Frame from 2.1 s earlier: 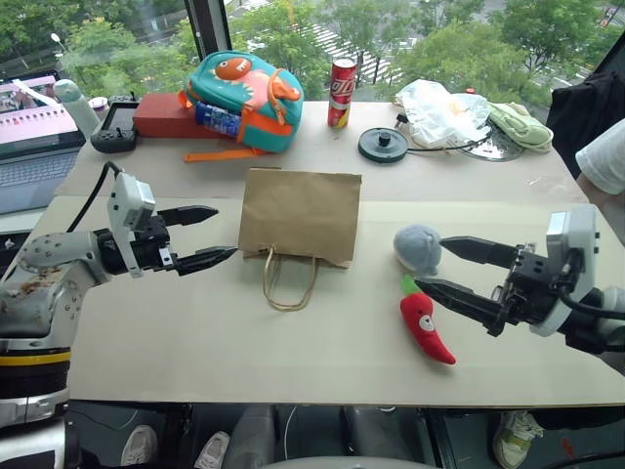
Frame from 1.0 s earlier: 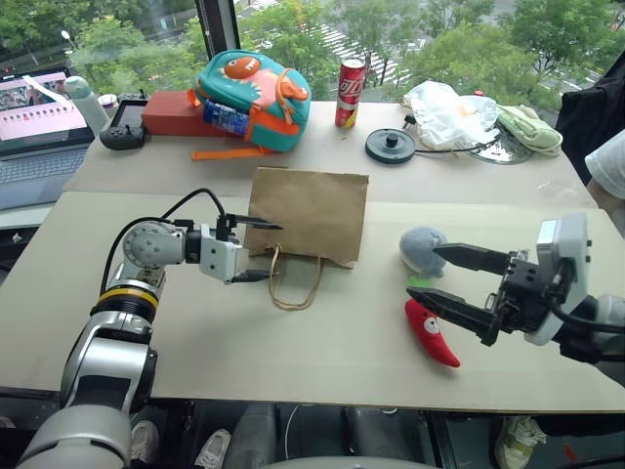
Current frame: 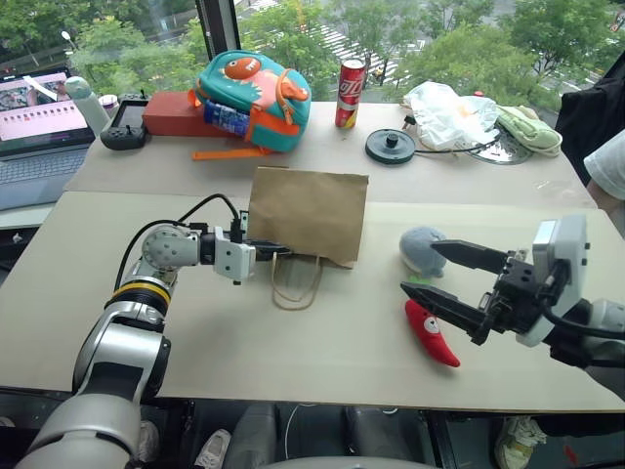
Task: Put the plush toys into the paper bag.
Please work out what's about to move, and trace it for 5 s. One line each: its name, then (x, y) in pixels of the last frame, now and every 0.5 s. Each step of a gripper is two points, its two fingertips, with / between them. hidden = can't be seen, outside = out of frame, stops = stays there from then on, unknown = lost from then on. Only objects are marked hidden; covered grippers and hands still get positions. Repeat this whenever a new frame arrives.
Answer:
brown paper bag: (307, 217) (309, 211) (311, 207) (314, 203) (322, 204) (323, 209) (322, 209) stops
left gripper: (291, 249)/(291, 252) (295, 230)/(295, 234) (300, 210)/(300, 214) (306, 192)/(306, 196) (316, 183)/(316, 186) (316, 179)/(316, 183) (315, 175)/(315, 178) (315, 179)/(315, 183) stops
right gripper: (430, 244)/(400, 284) (404, 246)/(383, 274) (372, 249)/(362, 263) (339, 246)/(338, 249) (310, 229)/(308, 232) (305, 239)/(303, 242) (311, 239)/(309, 242) (341, 235)/(339, 238) (396, 233)/(385, 242) (422, 237)/(402, 252) (422, 234)/(407, 248)

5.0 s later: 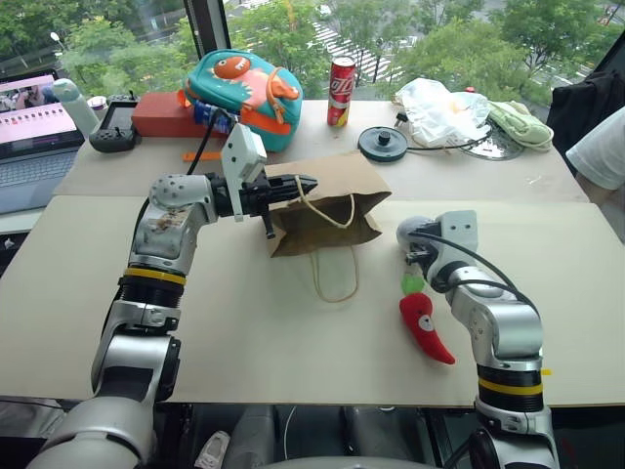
brown paper bag: (324, 204) (325, 202) (323, 202) (324, 199) (322, 199) (325, 202) (325, 202) (323, 202) (316, 195) (311, 197) (312, 202)
grey plush toy: (420, 240) (414, 212) (346, 240) hidden (333, 214) (346, 248) (344, 275) (339, 276) (338, 245) (367, 237) (354, 228)
left gripper: (317, 181)/(317, 185) (317, 177)/(317, 181) (319, 168)/(319, 172) stops
right gripper: (422, 234)/(407, 248) (421, 213)/(406, 223) (349, 231)/(333, 243) (318, 193)/(302, 204) (353, 203)/(326, 216) (381, 234)/(351, 249) (357, 244)/(332, 261) (345, 261)/(330, 273) (347, 233)/(333, 241) (375, 226)/(362, 232) (363, 217)/(350, 222)

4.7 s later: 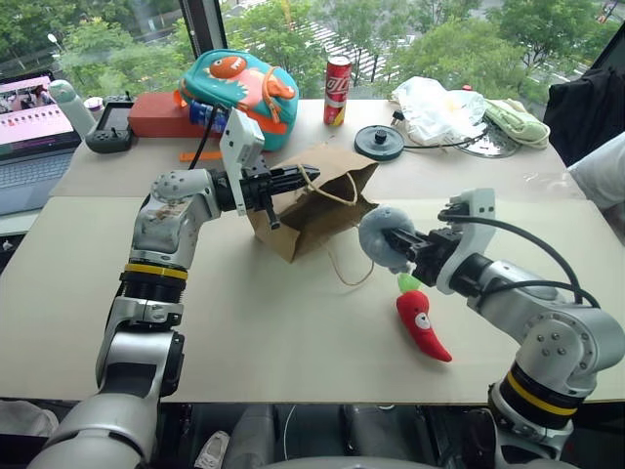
brown paper bag: (311, 201) (312, 202) (304, 203) (299, 202) (303, 210) (308, 219) stops
grey plush toy: (387, 237) (332, 221) hidden hidden hidden (327, 210) (327, 208) (324, 207) (321, 206) hidden hidden
red chili plush toy: (426, 321) (426, 321) hidden (426, 321) (426, 321) (426, 321) (429, 320) (427, 280) (388, 221) (339, 210) hidden
left gripper: (319, 170)/(319, 174) (324, 170)/(324, 174) (331, 173)/(331, 177) (330, 172)/(330, 175) (331, 173)/(331, 176) (334, 175)/(334, 178) (332, 174)/(332, 178) stops
right gripper: (395, 228)/(383, 233) (341, 210)/(327, 215) (316, 205)/(304, 215) (316, 193)/(295, 212) (364, 234)/(339, 254) (422, 289)/(396, 309) (430, 302)/(409, 318) (424, 268)/(410, 277) (383, 214)/(371, 220) (327, 202)/(314, 212) (337, 191)/(316, 205)

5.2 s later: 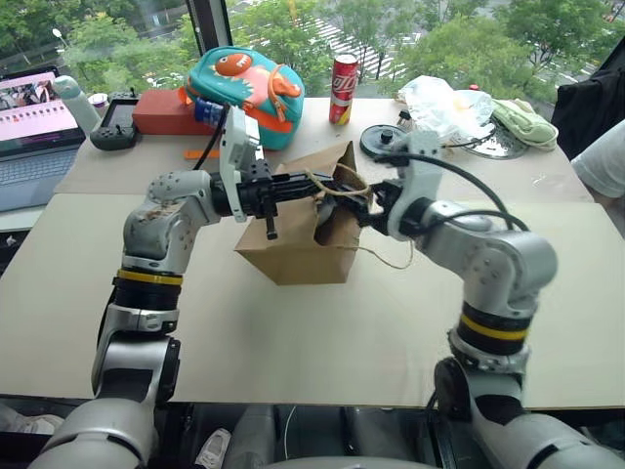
brown paper bag: (308, 219) (308, 224) (311, 226) (309, 227) (307, 227) (304, 227) (304, 226) (315, 220) (335, 209) stops
grey plush toy: (324, 209) hidden hidden hidden hidden hidden hidden hidden hidden (348, 194) (344, 195)
left gripper: (332, 179)/(332, 183) (343, 196)/(343, 200) (351, 196)/(351, 200) (350, 196)/(350, 200) (350, 196)/(350, 200) (349, 196)/(349, 200) (348, 196)/(348, 200) (353, 189)/(353, 193) (349, 171)/(350, 175) (331, 161)/(333, 166) (312, 170)/(321, 178)
right gripper: (357, 183)/(330, 195) (398, 236)/(363, 245) (364, 286)/(355, 286) (372, 235)/(366, 240) (347, 240)/(353, 272) (352, 238)/(359, 272) (365, 243)/(366, 255) (379, 227)/(380, 250) (394, 190)/(392, 198) (382, 185)/(372, 192) (374, 198)/(349, 206)

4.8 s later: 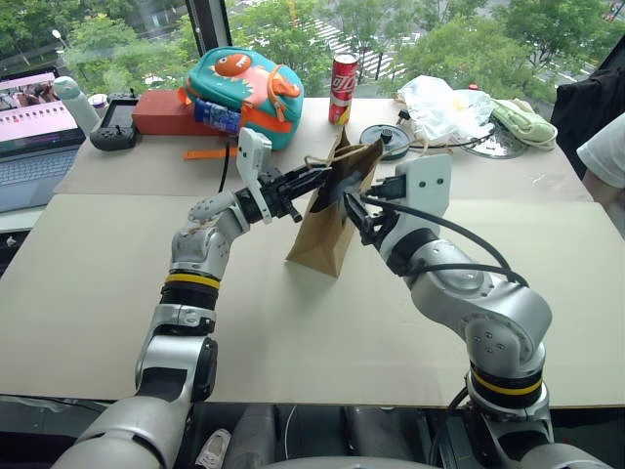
brown paper bag: (334, 206) (333, 206) (334, 205) (335, 205) (334, 205) (335, 203) (339, 204) (342, 202) (339, 214) (332, 251) (326, 289)
left gripper: (326, 164)/(331, 171) (290, 179)/(305, 189) (274, 200)/(293, 217) (294, 214)/(313, 237) (309, 217)/(328, 244) (310, 215)/(330, 241) (313, 216)/(323, 228) (317, 216)/(320, 219) (312, 224)/(314, 227) (297, 250)/(298, 254) (282, 277)/(282, 281)
right gripper: (367, 188)/(345, 193) (383, 214)/(356, 226) (384, 236)/(367, 245) (359, 227)/(355, 230) (337, 214)/(333, 217) (328, 213)/(324, 216) (327, 215)/(323, 217) (329, 213)/(326, 215) (353, 210)/(349, 212) (400, 214)/(397, 217) (448, 218)/(445, 222)

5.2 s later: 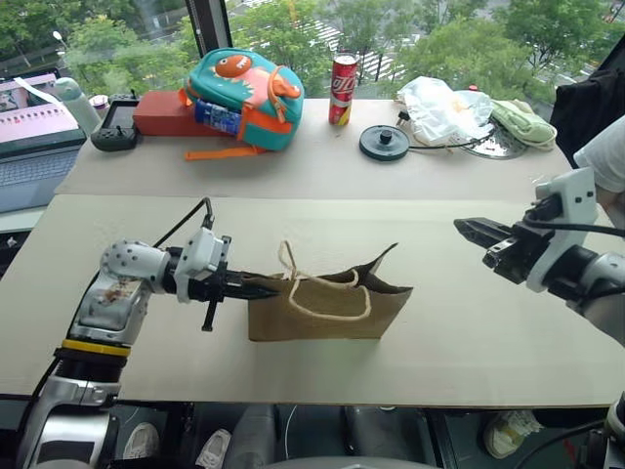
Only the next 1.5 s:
left gripper: (278, 290)/(278, 294) (270, 268)/(268, 301) (241, 255)/(237, 286) (234, 251)/(229, 282)
right gripper: (456, 219)/(453, 223) (451, 227)/(449, 230) (445, 255)/(443, 259) (442, 263)/(440, 267)

